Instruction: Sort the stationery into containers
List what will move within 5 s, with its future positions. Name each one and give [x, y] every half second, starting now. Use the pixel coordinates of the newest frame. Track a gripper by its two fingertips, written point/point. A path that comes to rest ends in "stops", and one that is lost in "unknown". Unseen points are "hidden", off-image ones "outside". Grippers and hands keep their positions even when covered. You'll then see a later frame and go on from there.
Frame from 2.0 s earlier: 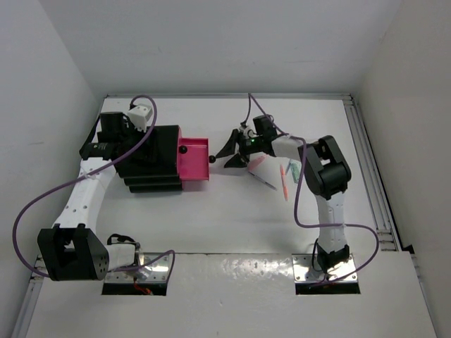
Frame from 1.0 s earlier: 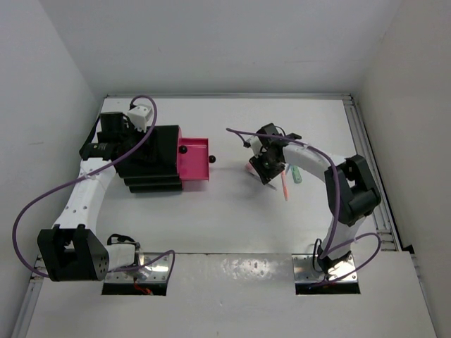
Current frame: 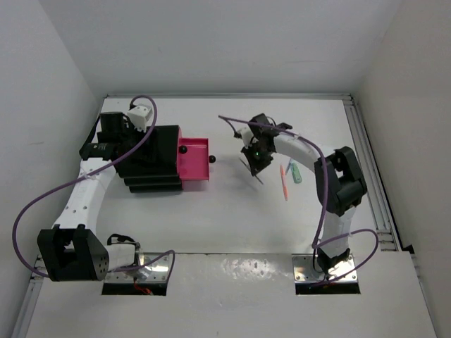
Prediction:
purple pen: [251, 171] [216, 143] [199, 156] [197, 158] [199, 159] stops
orange pen: [284, 182] [284, 182] [284, 182] [284, 182] [284, 182] [284, 182] [284, 181] [238, 154] [200, 145] [197, 157] [193, 163]
robot's right gripper: [254, 173]/[254, 173] [211, 144]/[211, 144] [199, 154]/[199, 154] [196, 154]/[203, 153] [260, 145]/[264, 145] [286, 184]/[291, 183] [284, 183]/[288, 183] [249, 164]/[249, 164] [201, 146]/[201, 146] [192, 154]/[199, 153] [245, 122]/[249, 122]

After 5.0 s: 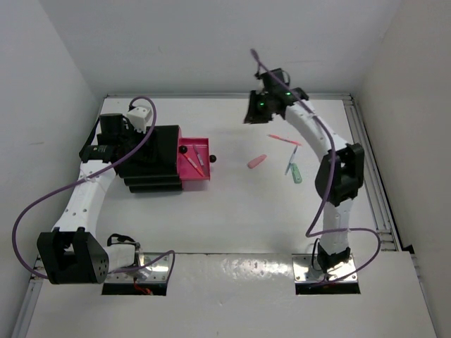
pink pen: [285, 140] [285, 140] [286, 140] [293, 136] [317, 139] [225, 146] [196, 154] [198, 161] stops
robot's right gripper: [246, 122]/[249, 122] [278, 138]/[287, 137] [282, 138]/[288, 134] [296, 137]/[296, 137] [317, 142]/[317, 142] [219, 148]/[219, 148] [197, 156]/[197, 156] [197, 153]/[204, 153] [282, 143]/[287, 144] [289, 161]/[295, 161] [292, 156]/[292, 156]

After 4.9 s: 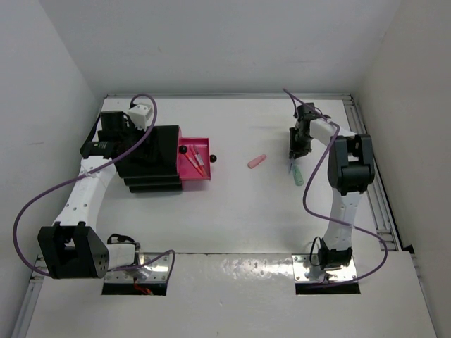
purple pen: [199, 160] [199, 160] [199, 160] [199, 160] [199, 160] [199, 160] [199, 160] [196, 160] [185, 160] hidden hidden
pink pen: [199, 161] [199, 161] [199, 161] [199, 161] [199, 161] [199, 161] [198, 162] [195, 162] [183, 161] hidden hidden
blue pen: [292, 158] [263, 156] [219, 148] [198, 150] [193, 151] [190, 155] [191, 162] [190, 162] [179, 162] hidden hidden
pink drawer with black knob: [192, 159] [192, 159] [192, 159] [192, 159] [192, 159] [192, 159] [191, 159] [188, 160] [177, 159] [168, 158] [165, 158]
robot's right gripper: [292, 157]/[295, 157] [267, 153]/[267, 153] [198, 129]/[198, 129] [195, 144]/[195, 144] [195, 154]/[202, 152] [222, 128]/[222, 128] [223, 154]/[223, 154] [209, 152]/[210, 153] [198, 152]/[199, 153] [185, 152]/[187, 153] [184, 151]/[186, 152]

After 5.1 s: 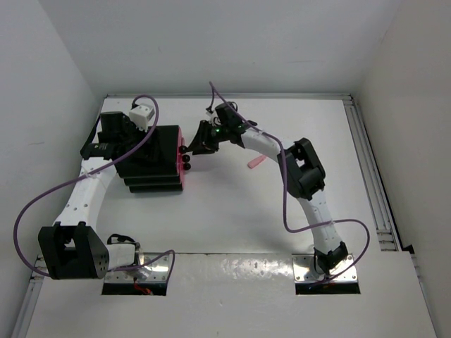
pink drawer with black knob: [161, 149] [161, 149] [161, 149] [161, 149] [161, 149] [164, 149] [173, 149] [180, 149] [190, 150] [197, 151] [197, 151]
robot's right gripper: [189, 149]/[193, 152] [191, 138]/[198, 144] [178, 148]/[185, 153] [180, 149]/[186, 153] [181, 149]/[185, 153] [182, 148]/[184, 150] [199, 146]/[202, 149] [204, 147]/[211, 154] [230, 143]/[239, 148] [259, 156]/[271, 157] [249, 160]/[263, 162]

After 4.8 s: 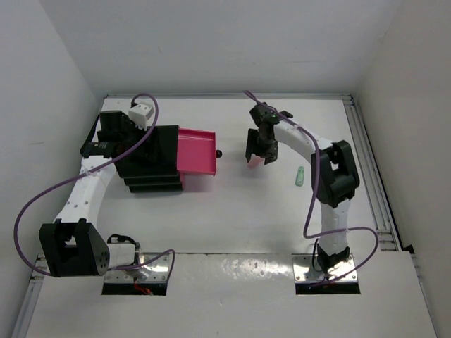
short pink highlighter: [256, 161] [257, 161] [247, 148] [214, 131] [200, 144] [206, 150] stops
short green highlighter: [300, 176] [300, 176] [300, 176] [300, 176] hidden hidden [300, 176] [300, 176] [298, 176] [254, 144] [207, 136]
robot's right gripper: [251, 160]/[265, 162] [251, 161]/[264, 163] [258, 161]/[260, 161] [205, 131]/[208, 130] [195, 150]/[202, 148] [208, 140]/[221, 137] [286, 157]/[299, 155] [298, 174]/[311, 174] [296, 175]/[300, 176] [259, 137]/[261, 138] [198, 135]/[201, 136]

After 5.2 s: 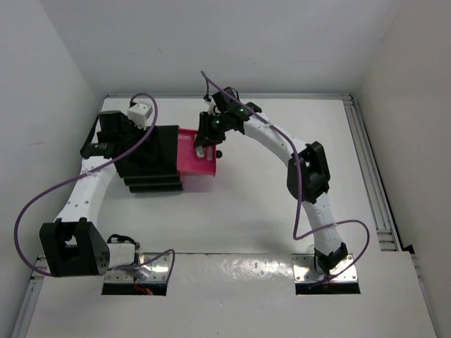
short pink highlighter: [209, 151] [209, 151] [209, 151] [209, 151] [205, 150] [195, 148] [187, 147] hidden hidden hidden hidden
short green highlighter: [199, 146] [202, 151] [202, 151] [202, 151] [198, 150] [188, 148] [181, 148] hidden hidden hidden hidden
pink drawer with black knob: [197, 151] [197, 151] [197, 151] [197, 151] [192, 151] [181, 150] [173, 149] [166, 149] stops
robot's right gripper: [195, 145]/[201, 145] [197, 134]/[206, 135] [234, 149]/[240, 149] [225, 161]/[231, 161] [213, 161]/[220, 161] [197, 150]/[204, 150] [188, 156]/[194, 156] [180, 154]/[184, 154] [200, 134]/[203, 134] [199, 150]/[207, 150] [190, 147]/[198, 147]

